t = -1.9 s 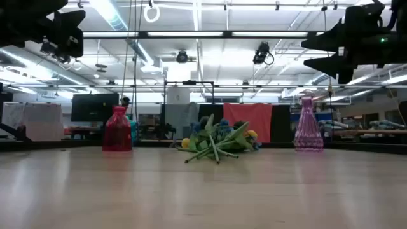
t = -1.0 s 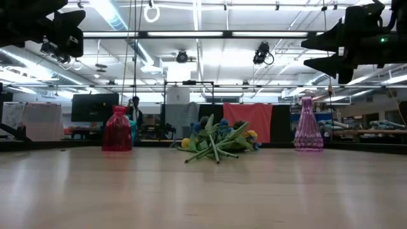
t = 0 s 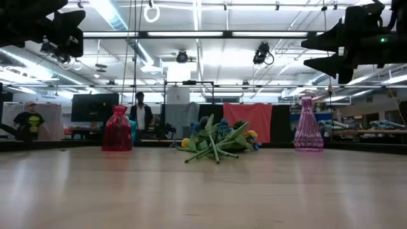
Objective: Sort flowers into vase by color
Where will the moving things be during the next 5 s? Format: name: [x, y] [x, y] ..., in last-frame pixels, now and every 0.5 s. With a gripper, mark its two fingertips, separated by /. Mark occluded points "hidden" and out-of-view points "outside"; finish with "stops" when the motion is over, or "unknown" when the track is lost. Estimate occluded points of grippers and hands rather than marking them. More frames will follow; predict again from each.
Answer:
black tulip: [211, 135] [211, 135] [211, 135] [211, 135] [211, 135] [211, 135] [211, 135] [210, 135] [210, 130] [206, 107] [189, 68]
blue flower sprigs: [218, 136] [218, 136] [218, 136] [218, 136] [218, 136] [218, 136] [218, 136] [219, 136] [224, 137] [227, 137] [228, 137]
robot's left gripper: [83, 14]/[65, 0] [83, 11]/outside outside [97, 7]/outside [120, 29]/[114, 15] [185, 45]/[187, 32] [206, 126]/[217, 120] [204, 135]/[216, 132] [213, 143]/[220, 141] [218, 125]/[220, 124] [197, 61]/[198, 60]
robot's right gripper: [300, 46]/[303, 63] [300, 46]/[303, 63] [301, 42]/[303, 62] [303, 33]/[305, 57] [299, 22]/[297, 48] [269, 30]/[275, 47] [266, 21]/[272, 36] [269, 34]/[275, 46] [269, 35]/[275, 46] [269, 38]/[275, 49] [268, 33]/[272, 47]

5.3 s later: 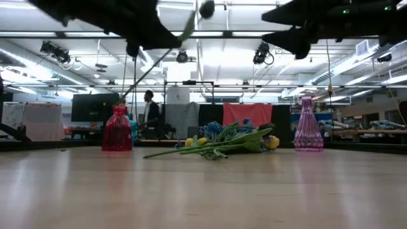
black tulip: [173, 46] [153, 40] [133, 35] [124, 34] [121, 35] [120, 28] [125, 32] [135, 46] [139, 56] [141, 65] [142, 72]
robot's left gripper: [180, 43]/[181, 43] [154, 37]/[154, 37] [135, 31]/[134, 31] [132, 28]/[132, 28] [126, 29]/[126, 28] [125, 23]/[125, 22] [130, 27]/[130, 26] [140, 43]/[140, 42] [145, 58]/[145, 57] [146, 65]/[146, 65] [147, 75]/[147, 74]
robot's right gripper: [260, 18]/[260, 38] [196, 50]/[207, 61] [166, 60]/[182, 71] [161, 66]/[180, 75] [161, 66]/[180, 76] [161, 66]/[180, 76] [162, 66]/[181, 76] [161, 66]/[181, 76] [161, 65]/[179, 76] [160, 68]/[179, 78] [160, 69]/[179, 79]

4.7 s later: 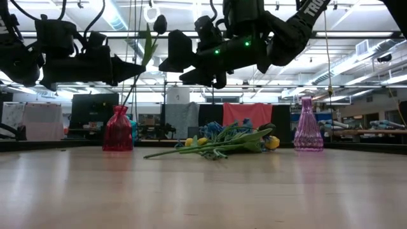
black tulip: [142, 69] [142, 73] [142, 78] [142, 82] stops
robot's left gripper: [147, 69]/[147, 69] [147, 79]/[147, 79] [147, 80]/[147, 80] [147, 81]/[147, 79] [142, 81]/[143, 79] [130, 91]/[132, 88] [123, 89]/[126, 87] [118, 83]/[120, 81] [115, 92]/[114, 87] [111, 90]/[105, 82] [124, 74]/[116, 64]
robot's right gripper: [160, 68]/[179, 78] [160, 71]/[179, 81] [160, 72]/[179, 82] [161, 73]/[180, 83] [161, 76]/[180, 85] [166, 77]/[185, 85] [174, 80]/[193, 86] [194, 77]/[211, 81] [204, 87]/[218, 95] [212, 97]/[225, 102] [225, 52]/[238, 60]

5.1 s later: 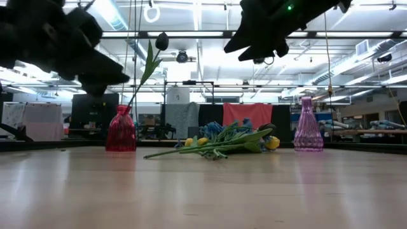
black tulip: [223, 142] [223, 142] [223, 142] [228, 144] [231, 139] [230, 107] [229, 145] [229, 149] [229, 149] [227, 147] [223, 64]
robot's left gripper: [130, 80]/[124, 71] [190, 93]/[193, 87] [229, 125]/[235, 123] [231, 144]/[236, 146] [230, 144]/[230, 144] [223, 108]/[223, 108] [217, 145]/[217, 145] [215, 139]/[215, 139] [220, 150]/[220, 152] [219, 147]/[219, 147] [218, 63]/[218, 63]
robot's right gripper: [225, 51]/[238, 60] [237, 44]/[248, 53] [248, 35]/[258, 45] [249, 39]/[261, 46] [249, 39]/[261, 46] [257, 40]/[271, 45] [256, 33]/[269, 40] [256, 33]/[269, 40] [255, 31]/[268, 39] [256, 31]/[269, 39] outside/[279, 12]

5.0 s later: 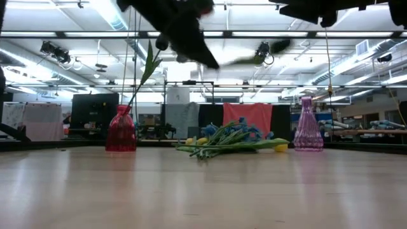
black tulip: [223, 64] [178, 1] [141, 6] [141, 32] [128, 39] [128, 44] [134, 53] [134, 60] [135, 68] [137, 75] [137, 79]
robot's left gripper: [218, 63]/[218, 63] outside outside [145, 29]/[145, 29] [129, 32]/[129, 32] [131, 37]/[131, 37] [139, 44]/[139, 44] [142, 51]/[142, 50] [140, 62]/[140, 61] [142, 70]/[142, 70] [142, 78]/[143, 77]
robot's right gripper: outside/[279, 12] [267, 1]/[277, 14] [258, 8]/[267, 22] [255, 12]/[263, 26] [254, 12]/[263, 27] [254, 14]/[263, 28] [253, 16]/[263, 29] [253, 18]/[262, 32] [253, 18]/[262, 32] [222, 49]/[233, 60] [194, 62]/[206, 71]

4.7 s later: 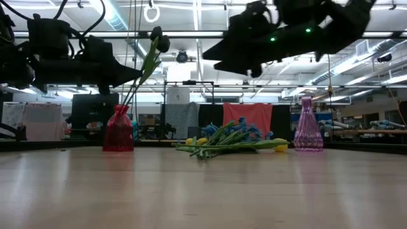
robot's left gripper: [143, 74]/[143, 74] [142, 84]/[143, 82] [141, 84]/[144, 82] [146, 91]/[149, 89] [147, 92]/[149, 90] [133, 87]/[135, 86] [118, 76]/[119, 74] [119, 69]/[118, 63] [127, 93]/[122, 89] [140, 117]/[136, 116] [179, 117]/[180, 116]
robot's right gripper: [202, 56]/[213, 67] [194, 63]/[206, 71] [195, 64]/[207, 73] [199, 73]/[210, 80] [211, 65]/[224, 71] [212, 62]/[225, 68] [211, 59]/[224, 67] [211, 59]/[224, 67] [205, 64]/[219, 74] [205, 60]/[219, 70] [213, 73]/[226, 77]

